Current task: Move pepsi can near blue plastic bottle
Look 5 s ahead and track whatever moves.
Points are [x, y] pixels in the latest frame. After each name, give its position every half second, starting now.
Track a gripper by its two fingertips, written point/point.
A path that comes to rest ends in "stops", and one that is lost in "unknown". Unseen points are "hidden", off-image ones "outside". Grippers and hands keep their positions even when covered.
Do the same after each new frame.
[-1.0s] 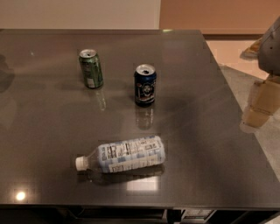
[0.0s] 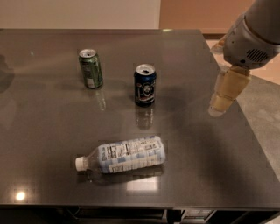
blue pepsi can: [145, 85] [145, 85] [145, 85] [145, 85] [145, 85] [145, 85] [145, 85] [151, 87] [158, 93] [161, 103] [164, 112]
robot gripper: [215, 113]/[213, 51] [194, 102]/[196, 47] [173, 98]/[177, 49] [155, 97]/[160, 54] [147, 99]/[152, 57] [142, 92]/[146, 63] [140, 87]/[144, 66] [148, 90]/[148, 66] [157, 96]/[152, 73] [163, 107]/[154, 83] [167, 117]/[154, 93]

